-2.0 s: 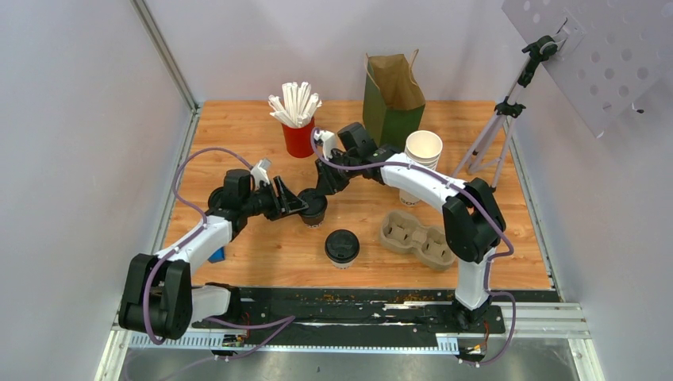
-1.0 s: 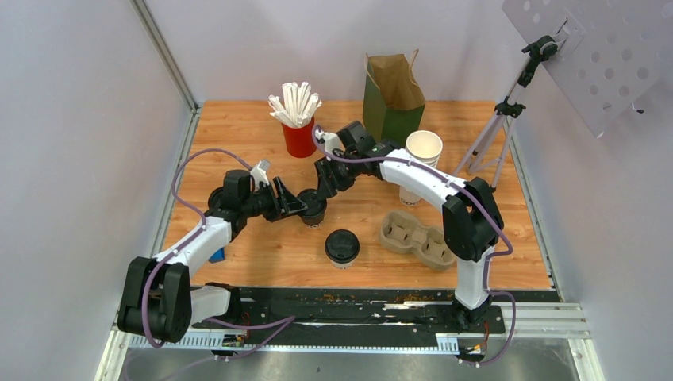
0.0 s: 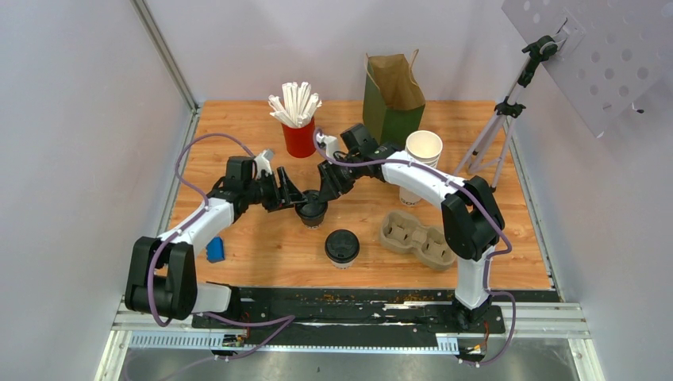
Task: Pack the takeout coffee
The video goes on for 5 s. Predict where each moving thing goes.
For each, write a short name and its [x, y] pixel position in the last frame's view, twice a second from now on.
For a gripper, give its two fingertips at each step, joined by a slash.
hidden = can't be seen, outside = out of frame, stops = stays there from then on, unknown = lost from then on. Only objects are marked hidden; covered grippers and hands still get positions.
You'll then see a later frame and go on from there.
robot's right gripper: [320, 201]/[324, 197] [320, 201]/[324, 197] [320, 199]/[325, 196] [320, 199]/[333, 192] [316, 209]/[327, 204] [324, 223]/[329, 222] [325, 212]/[336, 208] [324, 187]/[333, 184] [322, 193]/[327, 191] stops

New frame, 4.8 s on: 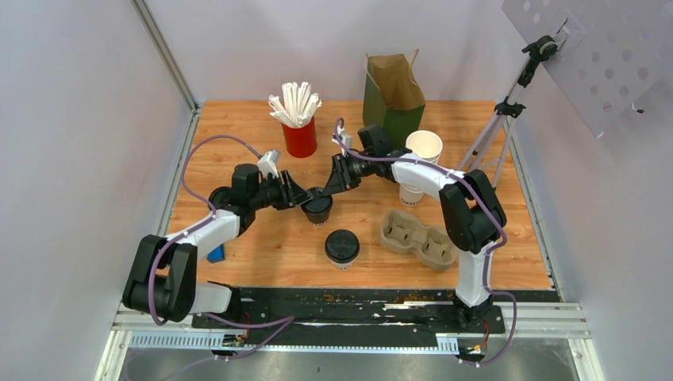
robot's left gripper: [303, 199]/[311, 198] [301, 204]/[310, 201] [297, 211]/[309, 206] [290, 208]/[300, 203] [294, 211]/[301, 207] [296, 212]/[301, 209] [283, 194]/[295, 188] [258, 189]/[282, 180] [254, 221]/[279, 213] [228, 215]/[257, 205] [208, 225]/[242, 215]
robot's right gripper: [325, 193]/[328, 192] [324, 190]/[333, 188] [324, 192]/[332, 188] [313, 200]/[317, 197] [315, 209]/[318, 206] [315, 209]/[318, 207] [309, 193]/[317, 187] [327, 184]/[350, 166] [362, 188]/[390, 168] [354, 180]/[381, 162] [332, 134]/[361, 119]

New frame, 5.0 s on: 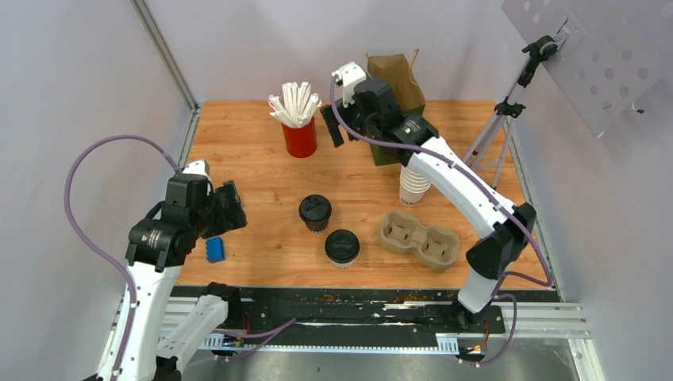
green paper bag: [392, 108] [392, 108] [390, 109] [379, 114] [371, 128] [357, 145] [340, 158] [317, 169] [306, 173] stops
robot's left gripper: [210, 224]/[242, 215] [232, 232]/[260, 225] [240, 227]/[265, 222] [239, 226]/[264, 221] [240, 225]/[266, 220] [240, 224]/[266, 219] [241, 217]/[268, 210] [233, 191]/[261, 182] [230, 170]/[257, 159] [231, 167]/[262, 157] [226, 183]/[257, 173]
robot's right gripper: [333, 129]/[361, 114] [370, 101]/[390, 89] [379, 104]/[382, 102] [369, 110]/[370, 109] [362, 125]/[362, 124] [356, 144]/[356, 143] [351, 154]/[351, 154] [339, 168]/[339, 167] [331, 170]/[332, 156] [330, 173]/[343, 138] [359, 181]/[389, 164]

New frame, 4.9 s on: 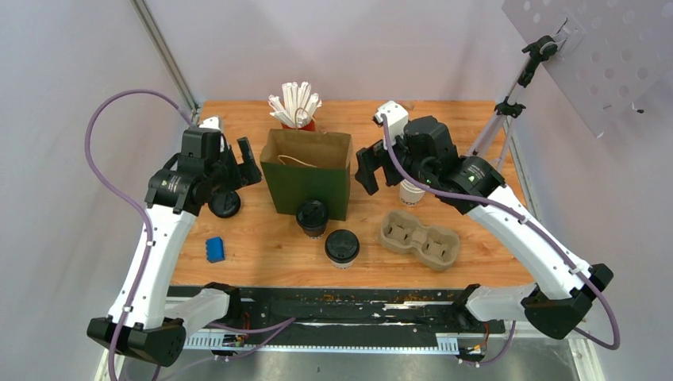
cardboard cup carrier: [419, 239] [419, 239] [419, 239] [419, 239] [419, 239] [419, 239] [419, 239] [419, 239] [412, 220] [403, 193] [394, 167]
robot's left gripper: [227, 183]/[258, 173] [224, 186]/[255, 175] [229, 189]/[259, 178] [236, 192]/[265, 181] [238, 193]/[266, 182] [241, 199]/[269, 188] [241, 206]/[268, 195] [241, 207]/[269, 196] [241, 207]/[269, 197] [241, 207]/[268, 197] [233, 199]/[262, 189]
robot's right gripper: [357, 176]/[386, 156] [376, 219]/[408, 218] [397, 225]/[425, 227] [399, 224]/[426, 225] [398, 231]/[415, 215] [411, 240]/[416, 224] [415, 244]/[419, 228] [416, 243]/[419, 230] [416, 239]/[418, 231] [419, 234]/[421, 226] [402, 193]/[405, 184]

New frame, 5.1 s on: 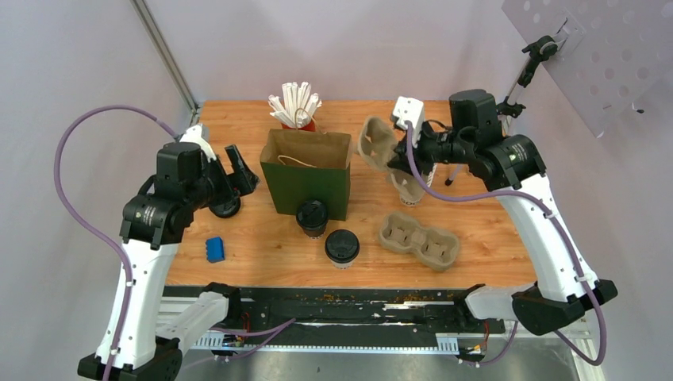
cardboard cup carrier: [391, 160] [342, 123] [310, 124] [299, 129] [303, 136] [308, 144] [309, 158] [312, 164] hidden hidden hidden
robot's left gripper: [225, 189]/[256, 178] [231, 162]/[260, 151] [239, 155]/[262, 145] [249, 150]/[268, 142] [255, 145]/[267, 140] [266, 142]/[266, 142] [271, 143]/[271, 143] [272, 143]/[272, 143] [274, 147]/[274, 147] [272, 149]/[272, 149] [263, 146]/[272, 140]
robot's right gripper: [390, 162]/[393, 152] [344, 122]/[347, 111] [304, 132]/[306, 121] [300, 133]/[301, 123] [306, 143]/[307, 133] [311, 149]/[312, 139] [309, 165]/[310, 156] [319, 168]/[320, 159] [317, 176]/[320, 159] [310, 163]/[314, 147] [302, 154]/[310, 132]

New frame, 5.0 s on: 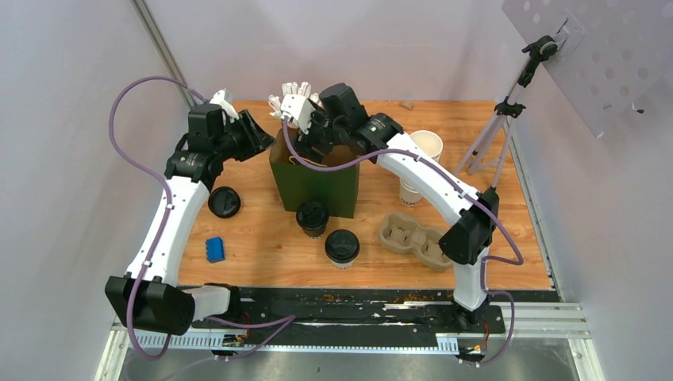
robot's left gripper: [262, 145]/[273, 139] [270, 149]/[279, 145] [255, 144]/[277, 136] [233, 159]/[262, 147] [230, 176]/[259, 164] [228, 177]/[258, 166] [227, 178]/[257, 167] [226, 178]/[256, 167] [226, 178]/[256, 167] [225, 178]/[255, 166] [230, 182]/[259, 171]
robot's right gripper: [302, 153]/[310, 129] [304, 145]/[324, 115] [322, 146]/[349, 121] [358, 200]/[379, 183] [332, 247]/[346, 233] [333, 254]/[345, 241] [325, 254]/[346, 230] [329, 256]/[351, 230] stops

